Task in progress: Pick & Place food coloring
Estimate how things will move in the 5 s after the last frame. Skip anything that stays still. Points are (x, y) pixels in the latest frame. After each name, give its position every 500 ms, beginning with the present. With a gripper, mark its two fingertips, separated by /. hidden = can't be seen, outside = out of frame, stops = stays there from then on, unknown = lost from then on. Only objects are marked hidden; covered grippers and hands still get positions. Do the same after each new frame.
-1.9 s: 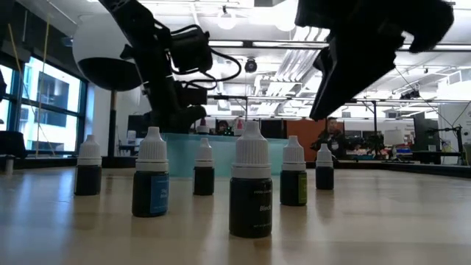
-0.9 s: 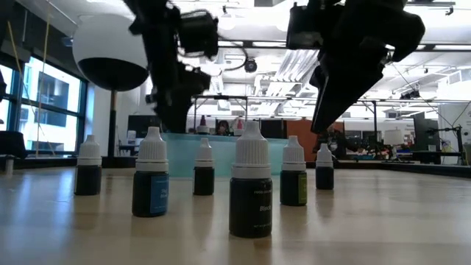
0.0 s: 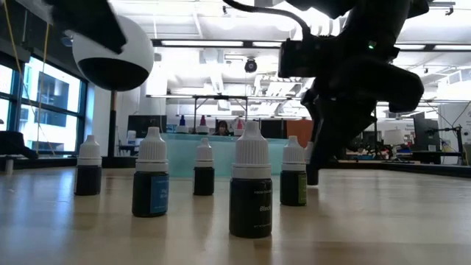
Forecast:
dark dropper bottle with white cap: (311, 163) (305, 144) hidden hidden hidden hidden hidden hidden hidden hidden hidden
green-label dropper bottle: (294, 172) (294, 172) (294, 172) (294, 172) (294, 172) (295, 172) (291, 171) (247, 105) hidden hidden hidden
robot's left gripper: (124, 52)/(127, 45) (108, 58)/(112, 49) (115, 53)/(118, 45) (117, 51)/(121, 44) (117, 51)/(121, 44) (118, 51)/(121, 43) (118, 49)/(122, 41) (118, 50)/(122, 41) (124, 45)/(128, 37) stops
robot's right gripper: (313, 167)/(310, 165) (257, 142)/(257, 141) (234, 126)/(237, 127) (249, 149)/(252, 150) (261, 117)/(262, 119) (293, 87)/(279, 96) (297, 175)/(280, 178) (244, 107)/(242, 109) (235, 135)/(236, 135) (239, 146)/(241, 146) (305, 59)/(295, 68)

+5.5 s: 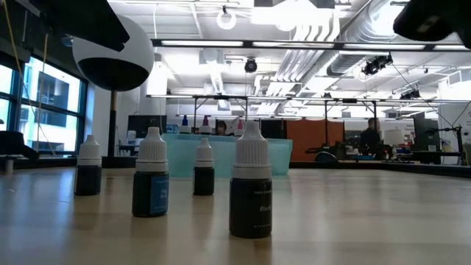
robot's right gripper: outside outside outside outside outside outside outside outside (227, 90)/(227, 90) (231, 157)/(232, 155) (236, 123)/(233, 118)

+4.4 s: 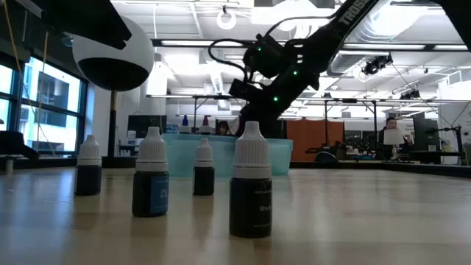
robot's left gripper: (126, 45)/(130, 37) (126, 45)/(131, 37) (125, 45)/(130, 37) (125, 45)/(130, 36) (134, 34)/(140, 22) (134, 35)/(139, 23) (134, 34)/(139, 24) (134, 34)/(137, 25) (132, 36)/(135, 27) (126, 42)/(127, 31) (121, 105)/(119, 95)
robot's right gripper: (232, 157)/(232, 155) (228, 137)/(227, 132) (346, 63)/(331, 70) outside outside outside (398, 176)/(390, 176) (257, 114)/(258, 115) (268, 154)/(268, 152) (259, 124)/(257, 122) (294, 70)/(290, 74)

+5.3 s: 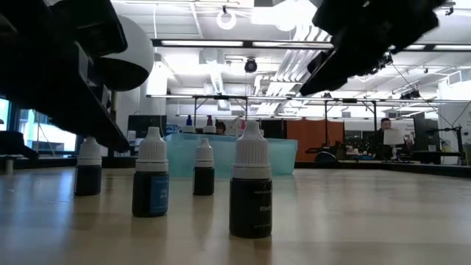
dark dropper bottle with white cap: (88, 166) (88, 163) (148, 136) (194, 122) hidden hidden hidden hidden hidden hidden hidden
dark dropper bottle with white cap: (204, 167) (204, 167) (204, 167) (204, 167) (204, 167) (204, 167) (204, 167) (204, 167) (206, 166) (226, 138) hidden
robot's left gripper: (125, 146)/(116, 138) (107, 173)/(98, 171) (169, 117)/(171, 115) (199, 134)/(202, 132) (197, 149)/(200, 148) (201, 140)/(208, 138) (225, 92)/(227, 86) (217, 133)/(217, 124) (213, 169)/(212, 165) (229, 141)/(230, 141) (226, 128)/(229, 128)
robot's right gripper: (309, 86)/(302, 91) (321, 94)/(312, 100) (318, 97)/(310, 102) (311, 100)/(306, 104) (313, 102)/(307, 106) (300, 89)/(293, 96) (295, 122)/(283, 129) (286, 128)/(277, 134) (287, 128)/(277, 133) (286, 128)/(276, 134) (282, 131)/(274, 136)

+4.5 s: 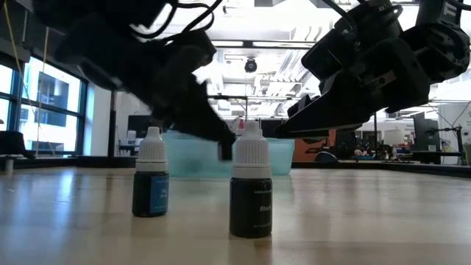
black-label dropper bottle: (251, 180) (251, 180) (251, 180) (272, 185) (227, 122) (200, 84) hidden hidden hidden hidden hidden
robot's left gripper: (229, 141)/(230, 141) (226, 128)/(229, 128) (215, 157)/(219, 157) (230, 135)/(238, 134) (207, 86)/(211, 82) (164, 51)/(164, 45) (162, 62)/(162, 57) (169, 75)/(168, 71) (181, 106)/(175, 99) (168, 103)/(137, 85) (179, 162)/(154, 161)
robot's right gripper: (286, 128)/(276, 134) (282, 131)/(274, 136) (299, 59)/(271, 72) (271, 162)/(225, 169) (258, 189)/(233, 194) (188, 100)/(189, 100) (216, 147)/(217, 147) (214, 150)/(217, 149) (248, 90)/(251, 88) (290, 93)/(291, 95) (296, 112)/(296, 114)

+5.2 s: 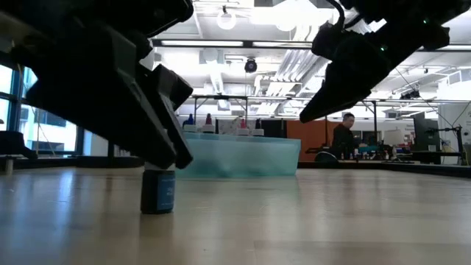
robot's left gripper: (178, 161)/(166, 160) (202, 53)/(203, 52) (201, 117)/(204, 117) (195, 145)/(199, 146) (193, 133)/(199, 134) (127, 45)/(129, 40) (111, 74)/(107, 69) (111, 63)/(106, 60) (106, 61)/(98, 55) (106, 70)/(99, 65) (106, 71)/(98, 65)
robot's right gripper: (301, 117)/(301, 120) (295, 110)/(295, 112) (295, 109)/(294, 112) (296, 111)/(296, 113) (296, 109)/(296, 111) (349, 45)/(345, 51) (369, 50)/(362, 53) (380, 67)/(373, 70) (380, 75)/(374, 80) stops

